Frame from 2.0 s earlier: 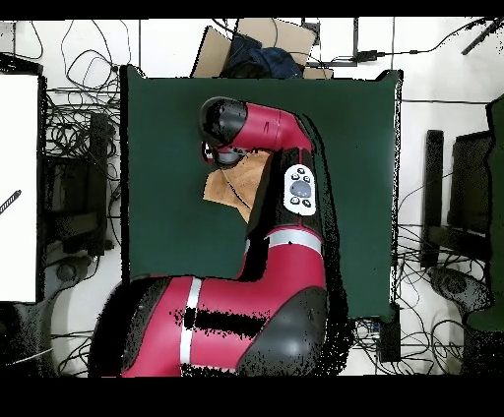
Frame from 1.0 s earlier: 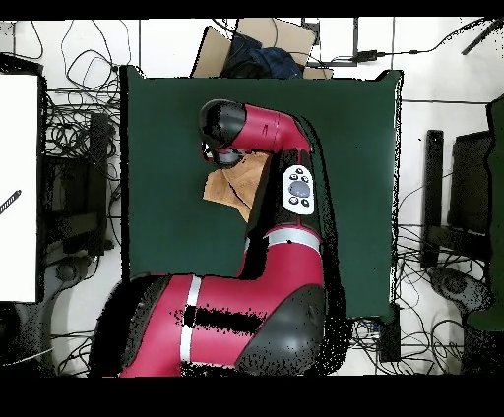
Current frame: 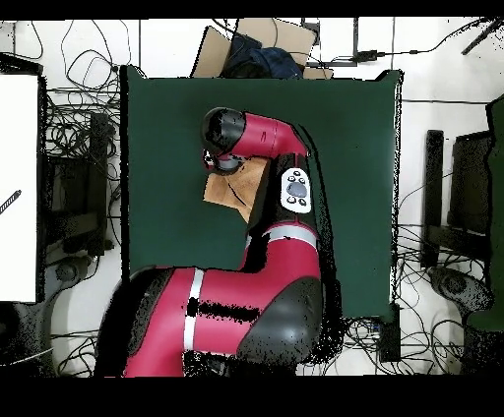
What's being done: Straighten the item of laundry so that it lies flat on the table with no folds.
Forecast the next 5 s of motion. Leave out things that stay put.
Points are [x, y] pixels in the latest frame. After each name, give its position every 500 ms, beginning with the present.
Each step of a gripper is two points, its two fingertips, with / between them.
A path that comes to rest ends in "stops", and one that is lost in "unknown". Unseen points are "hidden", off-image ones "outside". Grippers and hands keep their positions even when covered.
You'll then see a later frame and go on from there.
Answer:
gripper: [217, 168]/[232, 166] [217, 169]/[232, 167] [224, 168]/[224, 168] [224, 168]/[224, 168] [224, 166]/[224, 166] [224, 165]/[224, 165] [224, 165]/[224, 165] [223, 164]/[223, 164] [221, 158]/[221, 158] stops

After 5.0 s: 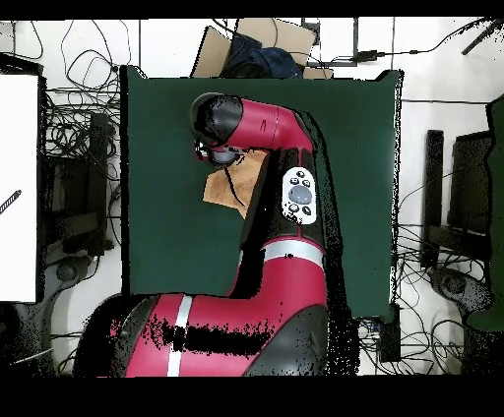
tan towel: [246, 186] [243, 186] [237, 187] [234, 187] [234, 189] [234, 191] [235, 194] [235, 198] [235, 201] [236, 205] [235, 207]
gripper: [221, 157]/[221, 157] [208, 164]/[208, 164] [178, 165]/[178, 165] [174, 161]/[174, 161] [174, 169]/[174, 169] [177, 181]/[177, 181] [181, 188]/[181, 188] [197, 186]/[197, 186] [211, 208]/[211, 208] [220, 226]/[220, 226] [219, 234]/[219, 234]

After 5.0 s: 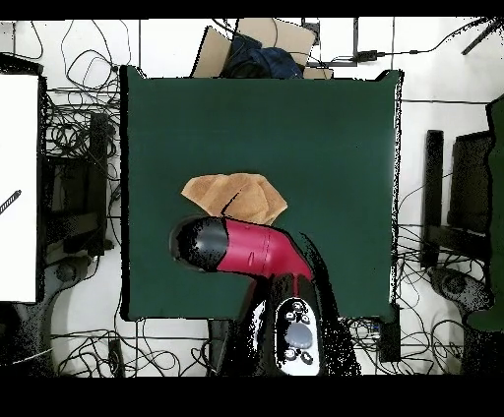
tan towel: [235, 207] [234, 210] [230, 218] [228, 225] [227, 226] [225, 228] [224, 229] [224, 232] [227, 234] stops
gripper: [218, 235]/[218, 235] [206, 247]/[206, 247] [196, 265]/[196, 265] [192, 274]/[192, 274] [191, 275]/[191, 275] [183, 273]/[183, 273] [182, 274]/[182, 274] [183, 283]/[183, 283] [173, 285]/[189, 285] [172, 284]/[188, 285] [196, 270]/[211, 273]

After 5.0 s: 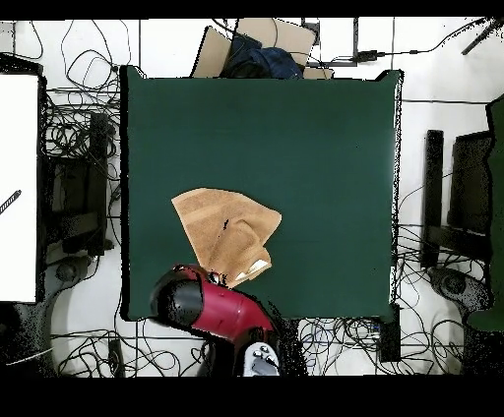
gripper: [195, 270]/[211, 273] [207, 251]/[222, 255] [203, 247]/[218, 250] [190, 245]/[206, 247] [196, 230]/[213, 232] [191, 225]/[208, 226] [186, 220]/[203, 219] [192, 213]/[209, 212] [196, 217]/[212, 217] [199, 228]/[215, 226] [197, 233]/[213, 231]

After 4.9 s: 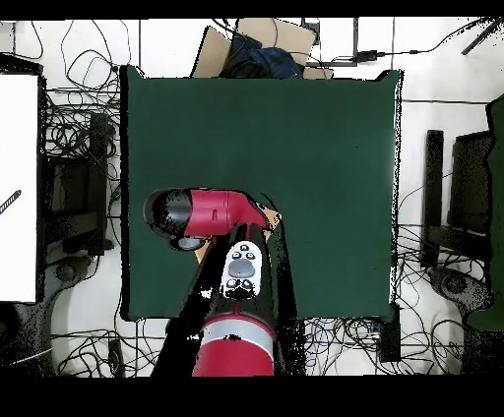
gripper: [198, 233]/[213, 231] [202, 233]/[217, 231] [206, 232]/[221, 230] [206, 234]/[221, 232] [205, 232]/[219, 229] [205, 231]/[219, 228] [205, 229]/[219, 226] [199, 225]/[213, 223] [186, 224]/[200, 223] [181, 224]/[195, 223] [181, 224]/[195, 222]

